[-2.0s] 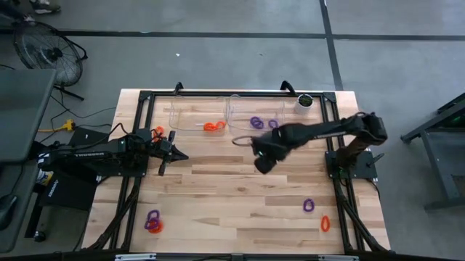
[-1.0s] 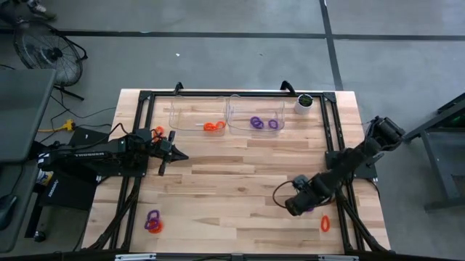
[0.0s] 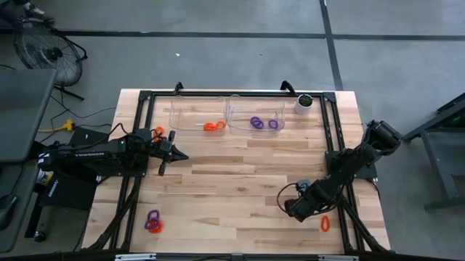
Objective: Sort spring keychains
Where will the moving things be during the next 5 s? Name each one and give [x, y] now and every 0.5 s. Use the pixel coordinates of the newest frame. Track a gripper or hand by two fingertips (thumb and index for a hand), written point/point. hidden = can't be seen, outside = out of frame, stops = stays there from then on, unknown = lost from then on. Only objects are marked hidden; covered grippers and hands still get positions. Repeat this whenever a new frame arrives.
robot's right gripper: [301, 210]/[309, 207] [297, 210]/[305, 208] [298, 207]/[300, 206] [289, 200]/[290, 200] [268, 168]/[268, 168] [259, 121]/[259, 121] [261, 119]/[261, 119] [266, 120]/[267, 119] [264, 121]/[269, 116] [278, 125]/[287, 120] [292, 158]/[301, 154]

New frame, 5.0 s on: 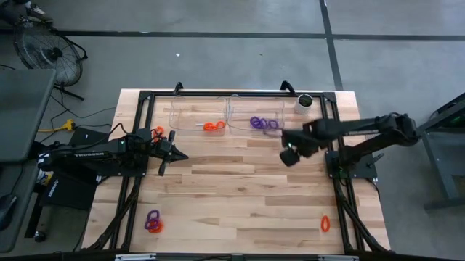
orange spring keychain: [325, 223] [325, 223] [325, 223] [325, 223] hidden hidden hidden hidden hidden hidden [286, 177]
robot's right gripper: [292, 158]/[301, 154] [296, 193]/[304, 189] [303, 210]/[313, 208] [310, 224]/[321, 221] [311, 231]/[322, 228] [317, 229]/[329, 227] [315, 229]/[326, 227] [311, 229]/[320, 226] [313, 226]/[315, 226] [311, 222]/[311, 222] [287, 187]/[287, 187]

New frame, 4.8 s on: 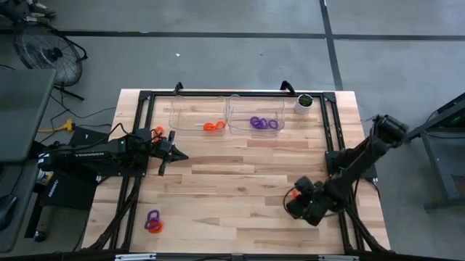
orange spring keychain: [296, 194] [272, 153] [232, 123] [217, 110] [218, 116] [219, 125] stops
robot's right gripper: [296, 202]/[296, 202] [270, 161]/[270, 161] [233, 121]/[233, 121] [216, 115]/[216, 115] [216, 118]/[218, 112] [222, 117]/[223, 110] [245, 133]/[245, 132] [266, 140]/[266, 140] [282, 146]/[282, 146] [290, 146]/[290, 146] [294, 156]/[294, 156]

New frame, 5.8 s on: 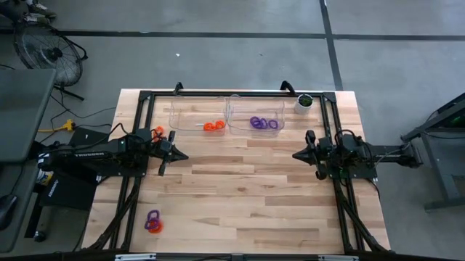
robot's left gripper: [188, 159]/[188, 159] [188, 159]/[188, 159] [189, 155]/[189, 155] [185, 134]/[185, 134] [187, 127]/[187, 127] [184, 123]/[184, 123] [176, 118]/[176, 118] [163, 116]/[163, 116] [160, 125]/[160, 125] [160, 131]/[164, 125] [155, 133]/[159, 126]

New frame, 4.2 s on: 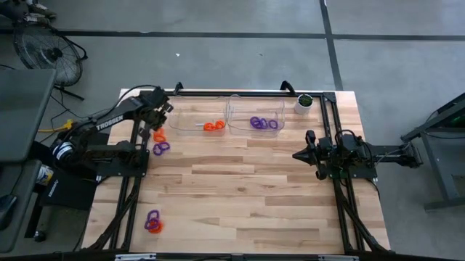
orange spring keychain: [158, 132] [158, 132] [159, 131] [161, 129] [161, 129] [162, 130] [162, 127] [163, 117] [167, 103] [174, 90] [196, 97]
robot's left gripper: [162, 124]/[163, 123] [160, 132]/[163, 125] [156, 133]/[160, 127] [159, 131]/[163, 124] [159, 133]/[162, 127] [159, 132]/[160, 130] [159, 130]/[159, 130] [158, 122]/[158, 122] [157, 106]/[157, 105] [169, 88]/[169, 88] [193, 94]/[193, 94]

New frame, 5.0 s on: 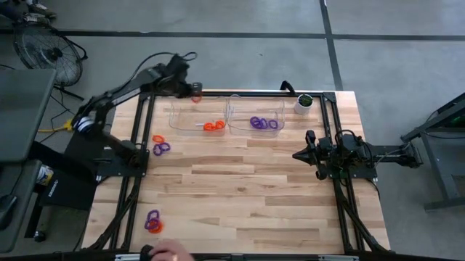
orange spring keychain: [196, 97] [203, 112] [199, 116] stops
hand on the left: [153, 259]/[150, 252] [198, 254]/[191, 248] [195, 256]/[189, 250] [194, 257]/[188, 251] outside outside outside outside outside outside outside
robot's left gripper: [193, 94]/[193, 94] [199, 106]/[199, 106] [195, 107]/[200, 110] [186, 103]/[193, 108] [168, 111]/[176, 115] [153, 130]/[162, 131] [153, 138]/[162, 137] [149, 138]/[159, 137] [156, 133]/[165, 132] [158, 124]/[165, 118] [159, 135]/[163, 127]

